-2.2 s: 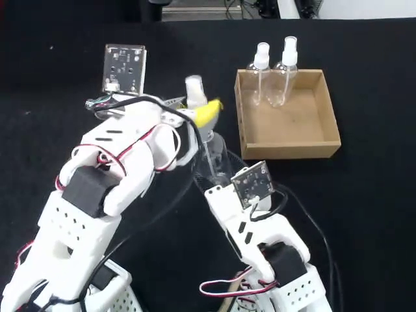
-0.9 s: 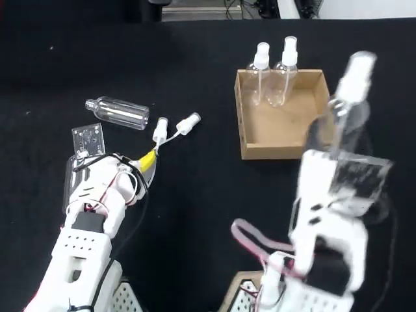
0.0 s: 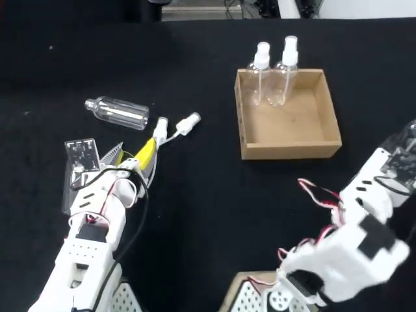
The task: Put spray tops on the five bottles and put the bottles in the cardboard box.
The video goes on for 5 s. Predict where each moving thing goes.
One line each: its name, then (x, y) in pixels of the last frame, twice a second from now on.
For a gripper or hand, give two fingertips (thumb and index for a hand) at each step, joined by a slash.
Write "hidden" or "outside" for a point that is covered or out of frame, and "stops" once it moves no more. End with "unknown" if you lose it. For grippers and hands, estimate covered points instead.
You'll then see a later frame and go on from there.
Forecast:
clear spray bottle with white top: (411, 136) (408, 147) (404, 150) (407, 154) (409, 156) (409, 158) (411, 157) hidden hidden hidden hidden
right gripper: (394, 135)/(415, 151) (393, 142)/(413, 162) (390, 146)/(410, 165) (394, 146)/(413, 170) (394, 146)/(415, 176) (389, 148)/(415, 183) (398, 137)/(415, 173) (405, 130)/(415, 164) (404, 131)/(415, 164) (404, 133)/(415, 165) (402, 140)/(415, 167)

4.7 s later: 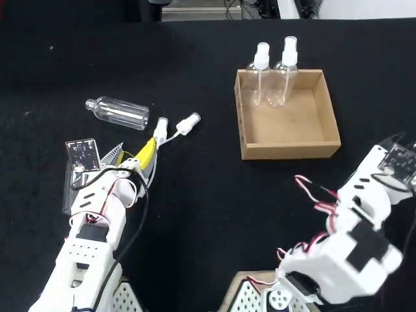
right gripper: (404, 133)/(415, 166) (402, 144)/(415, 168) outside (401, 144)/(415, 163) (398, 142)/(415, 162) (395, 140)/(415, 160) (395, 139)/(415, 159) (396, 137)/(415, 158) (397, 137)/(415, 156) (398, 138)/(415, 155) (400, 134)/(415, 150)

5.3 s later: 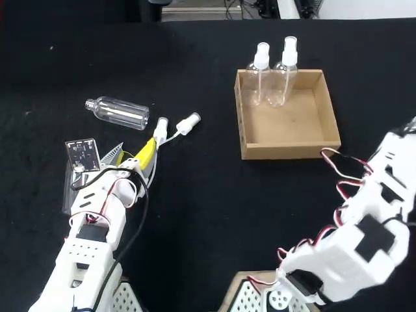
clear spray bottle with white top: hidden (411, 111) (355, 91) (327, 79) (322, 76) (320, 76) (319, 75) (319, 75) (318, 75) (318, 76) (312, 75)
right gripper: (402, 127)/(415, 144) (396, 107)/(415, 121) (338, 89)/(363, 101) (310, 80)/(336, 91) (306, 78)/(331, 89) (305, 77)/(330, 88) (304, 73)/(330, 86) (304, 72)/(329, 85) (303, 73)/(329, 85) (303, 74)/(328, 86) (296, 74)/(323, 85)
human hand: outside outside outside outside (354, 308)/(373, 289) (356, 305)/(364, 288) (352, 309)/(353, 298) (349, 311)/(349, 303) (348, 311)/(347, 304) (347, 311)/(346, 305) (341, 311)/(341, 305)

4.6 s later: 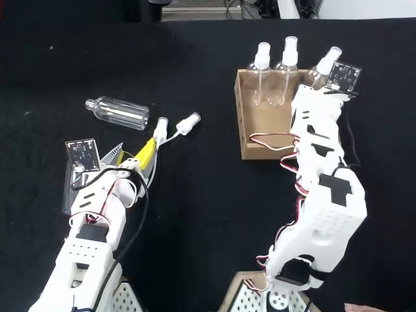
clear spray bottle with white top: (318, 76) (310, 75) (310, 75) (310, 75) (313, 75) (317, 75) (320, 75) (323, 75) (331, 79) (326, 84) (324, 86)
right gripper: (303, 74)/(328, 86) (294, 74)/(321, 84) (294, 74)/(321, 84) (294, 75)/(321, 84) (297, 75)/(324, 85) (300, 76)/(328, 85) (302, 76)/(331, 86) (304, 77)/(335, 86) (304, 84)/(339, 92) (304, 87)/(340, 94) (307, 91)/(343, 98)
human hand: (346, 311)/(346, 305) (340, 311)/(340, 306) (350, 311)/(349, 305) (352, 311)/(351, 304) (358, 311)/(357, 304) (361, 311)/(361, 304) outside outside outside outside outside

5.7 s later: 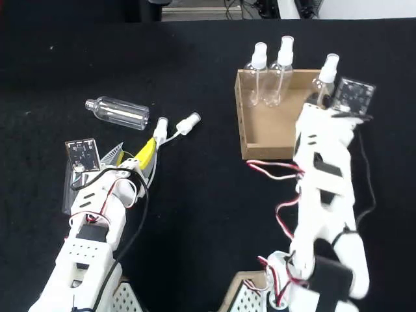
clear spray bottle with white top: (321, 88) (321, 88) (320, 87) (319, 87) (317, 86) (315, 85) (313, 84) (311, 82) stops
right gripper: (311, 96)/(346, 104) (326, 104)/(358, 111) (334, 108)/(363, 115) (330, 108)/(359, 114) (325, 107)/(354, 113) (322, 107)/(350, 113) (319, 108)/(345, 113) (316, 109)/(340, 114) (314, 108)/(336, 113) (311, 107)/(332, 111) (309, 105)/(328, 109)

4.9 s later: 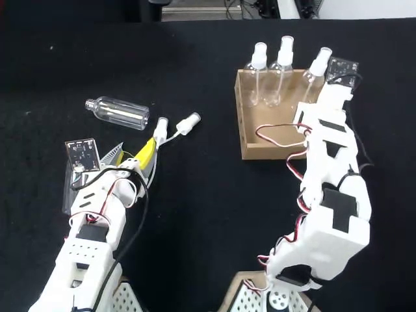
clear spray bottle with white top: (310, 82) (309, 79) (309, 76) stops
left gripper: (123, 142)/(155, 138) (123, 142)/(155, 138) (123, 142)/(155, 138) (123, 142)/(155, 138) (123, 142)/(155, 138) (119, 142)/(150, 137) (94, 143)/(124, 134) (68, 147)/(97, 133) (50, 153)/(78, 135) (24, 164)/(45, 138) (10, 170)/(29, 141)
right gripper: (309, 105)/(329, 109) (306, 104)/(326, 108) (304, 102)/(324, 106) (304, 102)/(324, 106) (305, 107)/(325, 111) (309, 112)/(330, 116) (284, 126)/(310, 124) (212, 139)/(240, 124) (147, 124)/(171, 105) (124, 113)/(146, 94) (119, 113)/(140, 93)

